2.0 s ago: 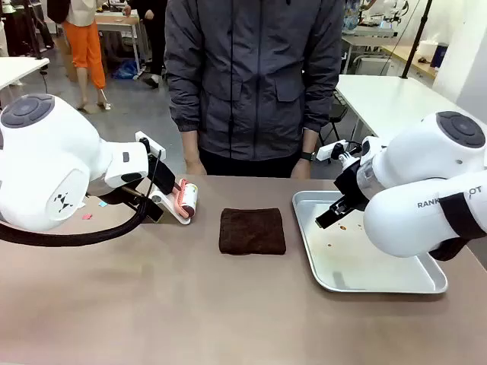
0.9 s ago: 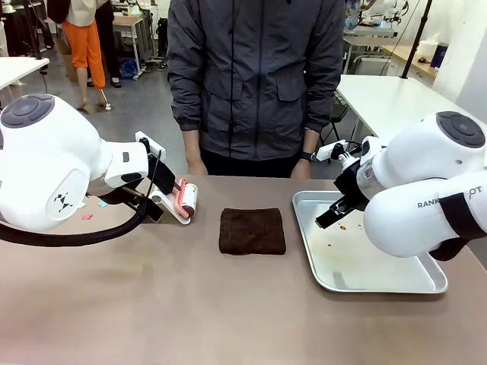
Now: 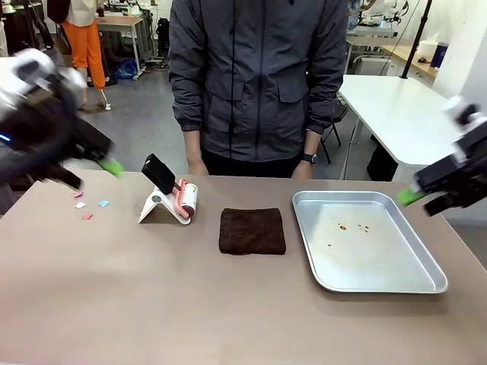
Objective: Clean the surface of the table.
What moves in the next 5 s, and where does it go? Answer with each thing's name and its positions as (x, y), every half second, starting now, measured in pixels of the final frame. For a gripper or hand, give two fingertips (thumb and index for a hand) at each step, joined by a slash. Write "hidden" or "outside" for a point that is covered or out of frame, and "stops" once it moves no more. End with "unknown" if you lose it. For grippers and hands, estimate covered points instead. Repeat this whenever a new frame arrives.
robot's left gripper: (123, 179)/(87, 191) outside outside outside outside (20, 104)/outside (115, 124)/(88, 146) (155, 155)/(128, 171) (168, 165)/(142, 182) stops
robot's right gripper: (424, 213)/(399, 202) outside outside outside outside (462, 179)/(452, 153) (333, 178)/(309, 157) (284, 224)/(256, 209) (285, 243)/(257, 231) (287, 241)/(257, 230) (291, 228)/(261, 219)

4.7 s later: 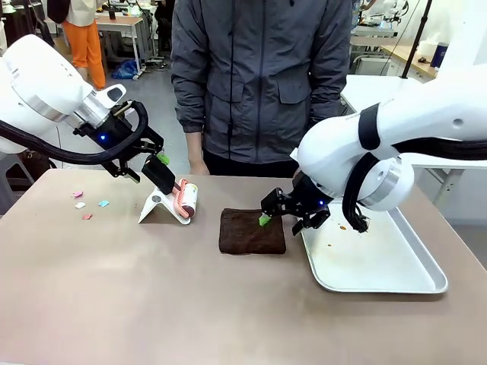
pink lint roller with black handle: (173, 188) (173, 188) (173, 188) (173, 188) (173, 188) (173, 188) (175, 185) (177, 175) (165, 158) (111, 141) (69, 143)
dark brown cloth: (252, 231) (252, 231) (252, 231) (252, 231) (252, 231) (251, 231) (250, 232) (249, 228) (256, 223) (287, 232) (334, 225)
robot's left gripper: (168, 165)/(142, 181) (167, 165)/(141, 181) (167, 165)/(142, 182) (168, 166)/(142, 182) (163, 174)/(156, 178) (162, 175)/(160, 177) (164, 174)/(158, 178) (170, 162)/(165, 167) (154, 148)/(150, 155) (78, 121)/(78, 131) (45, 128)/(47, 139)
robot's right gripper: (292, 234)/(262, 223) (289, 226)/(259, 218) (281, 228)/(250, 221) (287, 230)/(255, 225) (272, 233)/(267, 232) (273, 230)/(262, 229) (267, 230)/(264, 229) (258, 225)/(256, 224) (258, 202)/(257, 200) (292, 204)/(291, 201) (343, 188)/(344, 184)

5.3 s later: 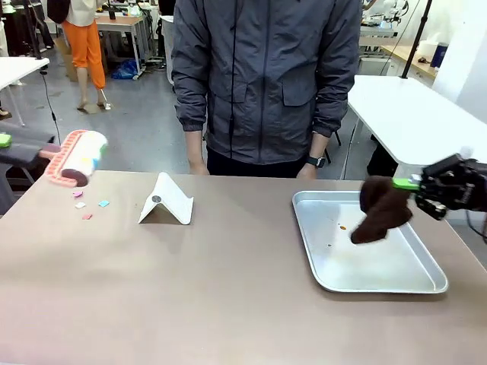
pink lint roller with black handle: (44, 153) (0, 160) hidden hidden hidden hidden hidden hidden (6, 196) (12, 199) (29, 201)
dark brown cloth: (383, 209) (459, 264) (463, 267) (466, 270) stops
hand on the left: (208, 177)/(203, 187) (207, 176)/(202, 186) (208, 177)/(204, 187) (209, 177)/(205, 187) (227, 170)/(218, 175) (146, 148)/(114, 161) (144, 147)/(108, 154) (144, 146)/(107, 150) (145, 147)/(113, 151) (164, 151)/(140, 156) (177, 159)/(162, 166)
hand on the right: (296, 182)/(300, 192) (298, 182)/(301, 192) (298, 183)/(302, 192) (299, 183)/(303, 192) (298, 183)/(302, 192) (297, 182)/(301, 192) (296, 182)/(300, 192) (295, 182)/(299, 192) (295, 182)/(298, 192) (289, 182)/(292, 191) (284, 181)/(288, 190)
robot's left gripper: (3, 144)/(6, 154) outside outside outside outside outside outside outside outside outside (1, 193)/outside
robot's right gripper: (396, 190)/(397, 187) (478, 243)/(480, 240) outside stops

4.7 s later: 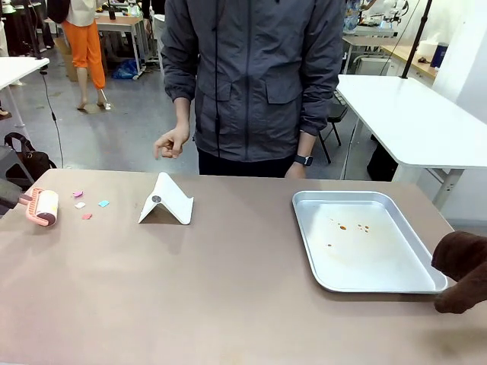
pink lint roller with black handle: (17, 202) (37, 200) (57, 198) (76, 196) (85, 189) (54, 161) (15, 156) (0, 163) (0, 169) (9, 171) (19, 174)
coral red paper scrap: (87, 217) hidden hidden hidden (113, 193) (85, 163) (33, 157) (6, 165) (12, 170) (30, 172) (48, 175)
hand on the left: (176, 154)/(157, 159) (178, 163)/(165, 171) (180, 173)/(173, 182) (184, 177)/(180, 187) (195, 177)/(190, 187) (215, 177)/(211, 187) (223, 177)/(218, 187) stops
hand on the right: (285, 181)/(288, 190) (284, 181)/(287, 190) (283, 181)/(286, 190) (283, 181)/(287, 190) (287, 182)/(291, 191) (302, 182)/(306, 191) (308, 182)/(312, 191) (308, 182)/(311, 192) (305, 182)/(309, 191) stops
robot's left gripper: outside (9, 193)/(4, 199) (37, 194)/(31, 199) (69, 193)/(63, 198) (74, 188)/(69, 193) (33, 153)/(30, 160) outside outside outside outside outside

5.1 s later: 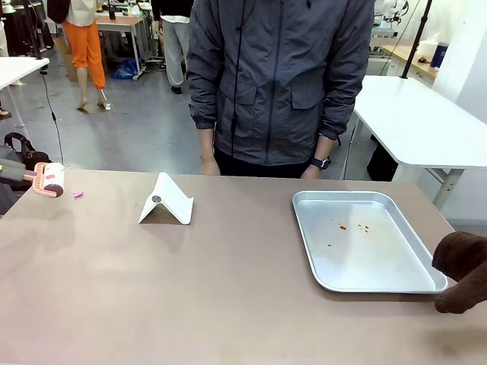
pink lint roller with black handle: (21, 176) (21, 184) (30, 183) (50, 179) (68, 177) (82, 176) (82, 158) (50, 128) (5, 165) (0, 219) (0, 229)
magenta paper scrap: (78, 194) (78, 194) (78, 194) hidden hidden (106, 177) (114, 160) (94, 129) (37, 168) (7, 224) (13, 232)
blue paper scrap: hidden hidden hidden hidden (101, 181) (111, 183) hidden hidden hidden hidden hidden
coral red paper scrap: (49, 176) (48, 186) (65, 187) hidden hidden hidden hidden hidden hidden hidden hidden
robot's left gripper: outside (1, 181)/outside (10, 180)/(7, 186) (33, 176)/(29, 182) (51, 174)/(47, 180) (67, 173)/(63, 179) (75, 167)/(71, 173) (23, 116)/(23, 125) outside outside outside

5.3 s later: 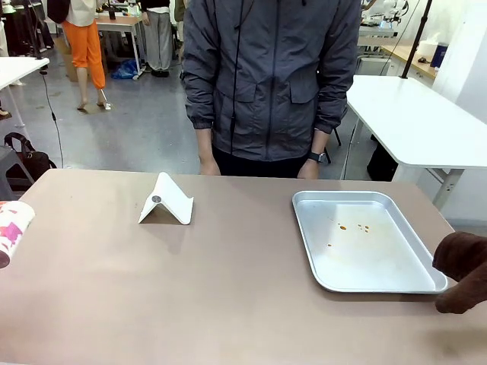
dark brown cloth: (466, 270) (466, 270) (466, 271) (410, 236) (406, 214) (401, 221) (384, 228) (364, 232) (352, 232) (348, 232) (346, 233)
robot's right gripper: outside outside outside (425, 216)/(425, 214) (412, 196)/(410, 195) (406, 202)/(404, 202) (373, 216)/(371, 215) (345, 231)/(343, 230) (315, 241)/(314, 240) (325, 250)/(324, 249) (334, 238)/(332, 237)

